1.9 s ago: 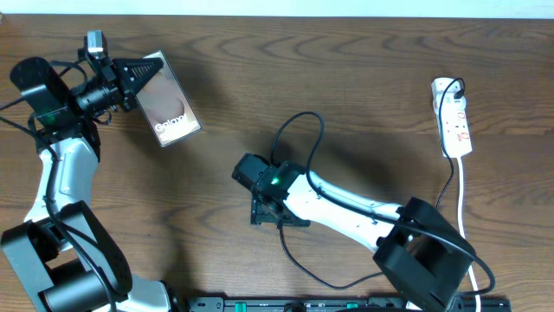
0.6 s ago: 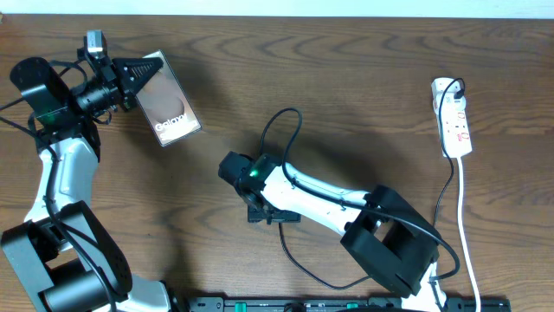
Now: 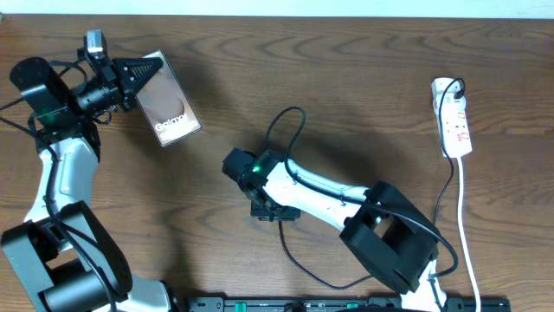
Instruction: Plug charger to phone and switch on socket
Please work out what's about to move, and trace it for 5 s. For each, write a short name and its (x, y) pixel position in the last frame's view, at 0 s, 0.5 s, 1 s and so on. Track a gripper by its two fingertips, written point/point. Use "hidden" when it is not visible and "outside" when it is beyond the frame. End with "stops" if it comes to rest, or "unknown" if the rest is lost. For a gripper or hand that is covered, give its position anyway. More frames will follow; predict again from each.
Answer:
Galaxy phone: (167, 99) (167, 99) (167, 99) (167, 99) (167, 99) (168, 98) (175, 94) (181, 91) (186, 84) (183, 72) (183, 66)
black charging cable: (405, 256) (405, 256) (405, 256) (405, 255) (402, 253) (393, 244) (387, 235) (381, 226) (376, 219) (374, 214) (369, 206)
robot's left gripper: (161, 63)/(161, 63) (161, 63)/(161, 63) (161, 63)/(161, 63) (161, 63)/(161, 63) (161, 63)/(161, 63) (161, 63)/(161, 63) (161, 63)/(161, 63) (162, 59)/(162, 58) (179, 49)/(179, 48) (171, 35)/(171, 35) (173, 29)/(173, 28)
robot's right gripper: (274, 213)/(287, 213) (276, 214)/(284, 214) (278, 214)/(281, 214) (279, 214)/(279, 214) (277, 196)/(277, 196) (276, 156)/(276, 156) (266, 143)/(266, 143) (247, 142)/(247, 142) (239, 139)/(239, 139) (235, 129)/(235, 129) (229, 119)/(229, 119)

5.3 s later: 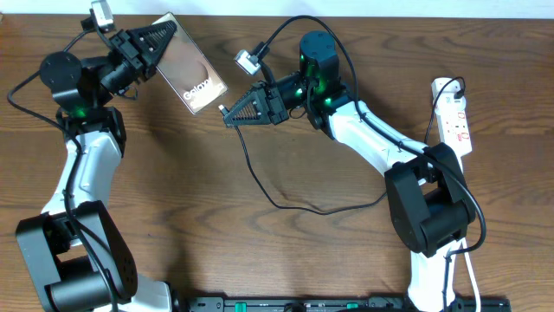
robot's left gripper: (174, 26)/(174, 25) (172, 24)/(172, 23) (180, 25)/(180, 25) (180, 25)/(180, 25) (181, 26)/(181, 25) (181, 27)/(181, 26) (182, 27)/(182, 26) (183, 27)/(182, 26) (183, 27)/(183, 26) (183, 27)/(183, 27) (191, 32)/(191, 31)
robot's right gripper: (227, 121)/(227, 121) (226, 121)/(226, 121) (225, 119)/(225, 119) (224, 117)/(224, 117) (224, 117)/(224, 117) (224, 117)/(224, 117) (223, 116)/(223, 116) (223, 115)/(223, 115) (223, 115)/(223, 115) (223, 115)/(223, 115) (221, 110)/(221, 110)

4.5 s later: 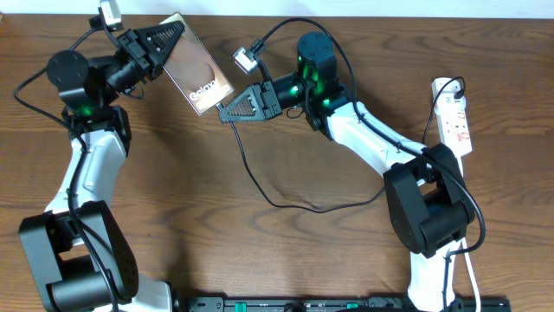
Galaxy phone: (196, 63) (190, 69) (184, 75) (164, 82) (164, 84) (192, 103) (216, 142) (222, 162) (221, 163) stops
black charging cable: (366, 203) (364, 201) (362, 198) (348, 192) (348, 192) (358, 188) (374, 218) (377, 226) stops
robot's left gripper: (183, 27)/(183, 27) (191, 32)/(191, 31) (175, 37)/(175, 36) (155, 44)/(155, 44) (156, 46)/(156, 46) (192, 71)/(192, 71) (216, 116)/(217, 115) (224, 139)/(224, 139) (221, 141)/(222, 141) (220, 142)/(223, 140) (219, 143)/(227, 137)
robot's right gripper: (223, 115)/(223, 115) (221, 110)/(221, 110) (219, 106)/(221, 106) (232, 98)/(241, 108) (278, 116)/(309, 126) (352, 98)/(400, 106) (360, 106)/(408, 114) stops

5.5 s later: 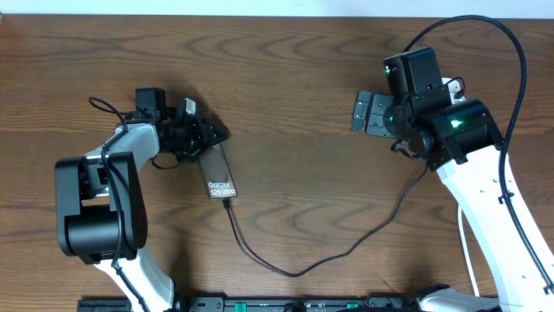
robot's left gripper: (213, 147)/(225, 138) (207, 150)/(220, 140) (205, 152)/(219, 142) (205, 154)/(219, 143) (202, 157)/(217, 146) (201, 159)/(216, 148) (198, 159)/(219, 144) (170, 154)/(198, 134) (173, 131)/(211, 125) (185, 126)/(224, 131) (185, 125)/(224, 129)
robot's right gripper: (360, 109)/(409, 118) (360, 110)/(409, 118) (359, 110)/(408, 118) (358, 114)/(406, 123) (358, 114)/(406, 123) (358, 114)/(406, 123) (358, 115)/(406, 123) (358, 114)/(406, 123) (358, 114)/(406, 123) (355, 117)/(402, 126) (388, 115)/(432, 129)

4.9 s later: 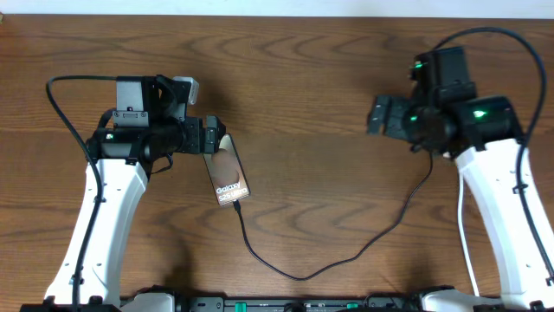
robot's right gripper: (374, 118)/(419, 130) (464, 104)/(501, 127) (452, 113)/(483, 129) (451, 100)/(481, 111) (437, 104)/(465, 110) (438, 104)/(466, 109) (438, 104)/(467, 111) (433, 104)/(460, 112) (441, 110)/(469, 124) (469, 99)/(505, 117) (483, 92)/(521, 113)

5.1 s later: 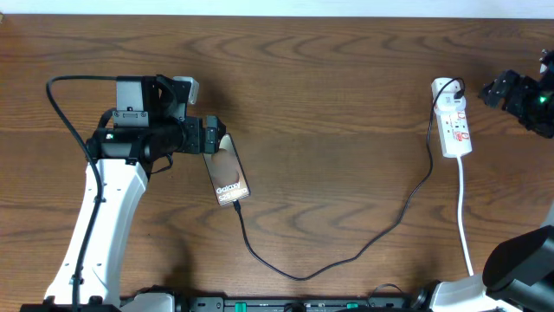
robot's left gripper: (185, 124)/(224, 129) (185, 124)/(224, 129) (182, 142)/(222, 146) (178, 156)/(219, 167) (151, 156)/(199, 164) (133, 166)/(182, 167) (139, 178)/(185, 176) (137, 178)/(184, 177) (147, 175)/(193, 180) stops

